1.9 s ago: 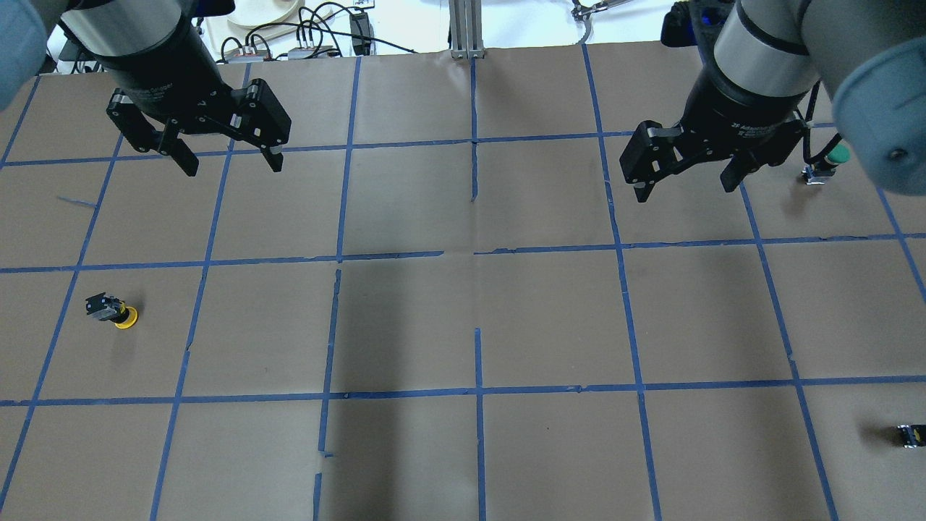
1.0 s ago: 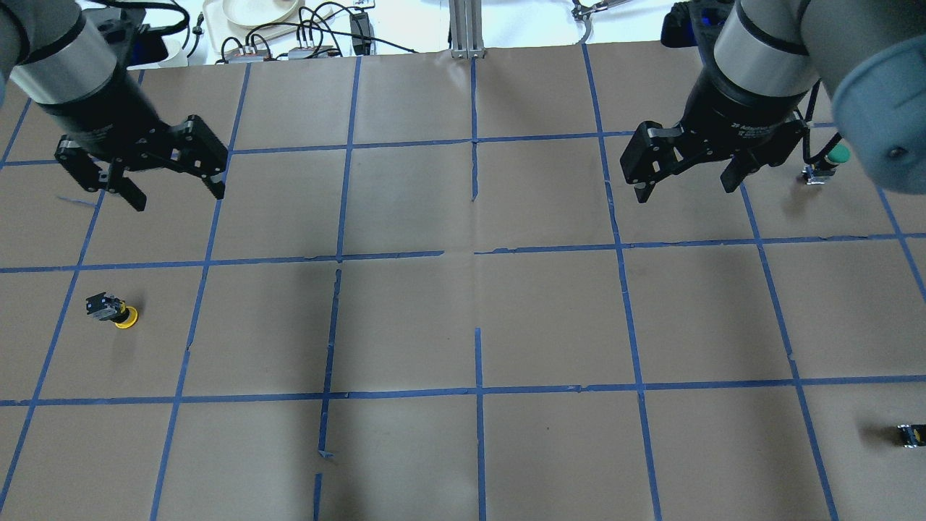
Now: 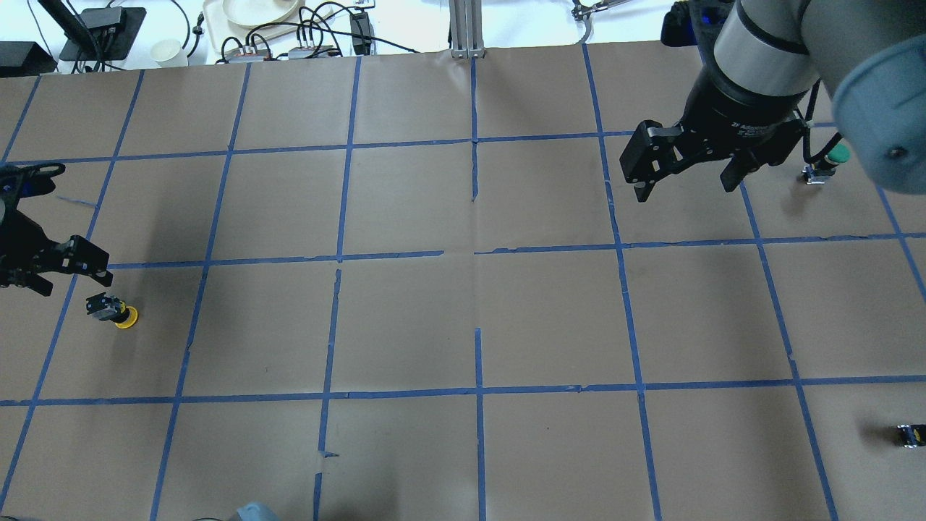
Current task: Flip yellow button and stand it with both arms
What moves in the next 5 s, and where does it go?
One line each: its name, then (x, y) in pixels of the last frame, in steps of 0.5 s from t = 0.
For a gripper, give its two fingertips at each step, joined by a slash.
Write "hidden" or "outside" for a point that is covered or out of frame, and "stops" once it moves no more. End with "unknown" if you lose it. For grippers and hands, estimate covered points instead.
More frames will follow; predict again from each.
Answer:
yellow push button: (111, 311) (111, 311) (111, 311) (111, 311) (114, 309) (120, 287) (186, 242) (304, 189) (415, 153) (479, 138) (503, 133)
robot's left gripper: (49, 289)/(105, 280) (68, 314)/(120, 306) (71, 309)/(122, 299) (76, 311)/(122, 300) (90, 307)/(112, 302) (90, 288)/(111, 281) (159, 241)/(176, 232) (287, 191)/(298, 179) (401, 154)/(407, 136) (482, 148)/(486, 126) (504, 146)/(505, 122)
robot's right gripper: (643, 196)/(722, 187) (643, 196)/(722, 187) (643, 196)/(723, 187) (643, 195)/(723, 187) (642, 194)/(722, 186) (642, 194)/(722, 185) (644, 192)/(724, 184) (675, 160)/(756, 158) (715, 112)/(778, 152) (666, 18)/(678, 110) (650, 3)/(652, 103)

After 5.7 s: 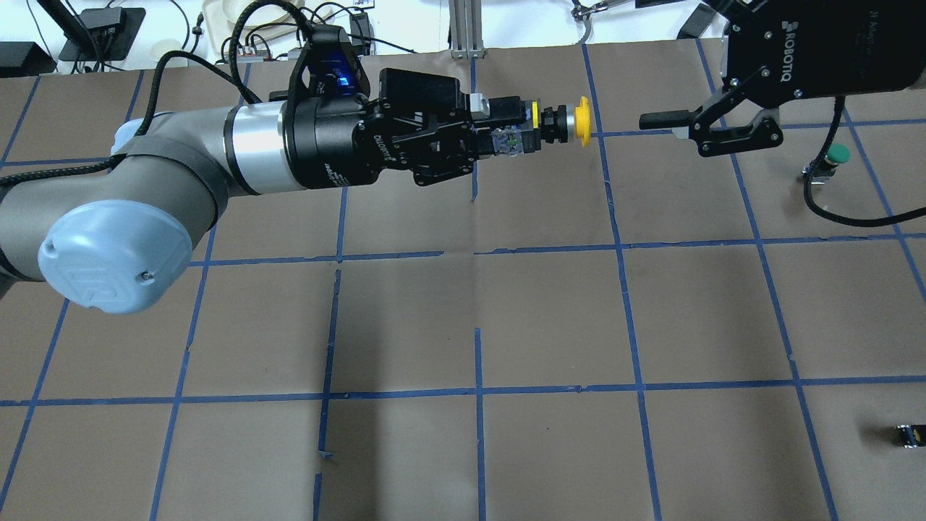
yellow push button: (538, 126) (542, 109) (543, 107) (544, 106) (544, 106) (544, 107) (545, 105) (555, 109) (603, 187) (682, 261) (754, 295)
robot's left gripper: (526, 137)/(526, 111) (531, 119)/(529, 92) (532, 116)/(530, 88) (532, 114)/(530, 87) (532, 115)/(530, 88) (532, 115)/(530, 89) (531, 121)/(529, 91) (518, 134)/(512, 76) (493, 176)/(506, 129) (418, 182)/(457, 153) (296, 167)/(353, 157)
robot's right gripper: (632, 9)/(637, 118) (607, 60)/(616, 163) (581, 72)/(593, 175) (574, 74)/(587, 173) (567, 96)/(574, 148) (571, 82)/(578, 131) (574, 78)/(581, 127) (578, 84)/(586, 132) (615, 170)/(634, 205) (699, 259)/(730, 272) (757, 296)/(787, 291)

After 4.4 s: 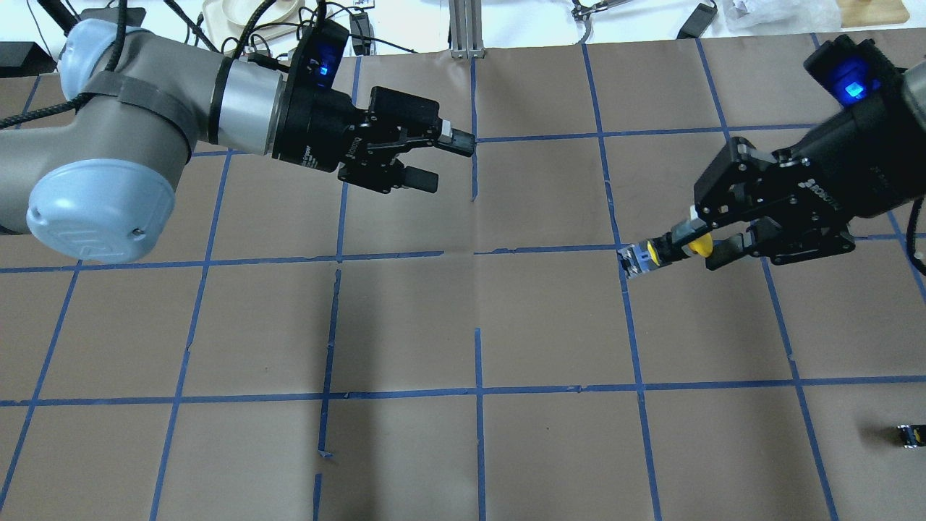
yellow push button: (663, 252) (738, 290) (799, 300) (871, 287) (891, 287) (895, 293) (897, 300) (898, 302) (890, 297) (873, 295) (872, 295)
robot's left gripper: (442, 183)/(475, 149) (328, 170)/(381, 156) (220, 178)/(289, 177) (198, 183)/(272, 178) (199, 175)/(273, 169) (199, 174)/(273, 168) (200, 171)/(274, 165) (198, 168)/(273, 161) (197, 169)/(272, 161) (201, 172)/(276, 161) (204, 173)/(279, 162)
robot's right gripper: (674, 241)/(703, 260) (747, 290)/(778, 288) (807, 307)/(833, 297) (884, 294)/(904, 277) (912, 292)/outside (910, 300)/outside (908, 300)/outside (907, 303)/outside (897, 294)/outside (887, 289)/outside (908, 260)/outside

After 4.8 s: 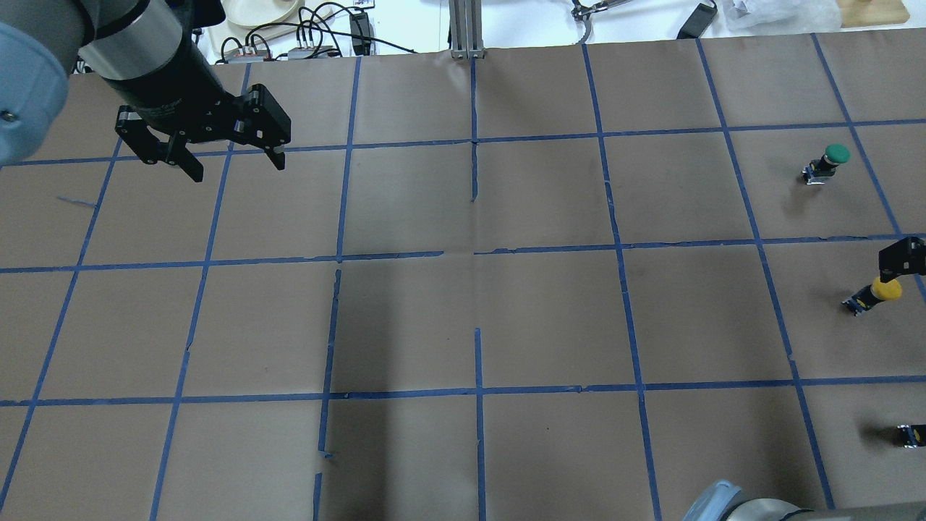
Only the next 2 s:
robot's right gripper: (891, 277)/outside outside (877, 138)/outside (703, 128)/(784, 119) (606, 129)/(681, 118)

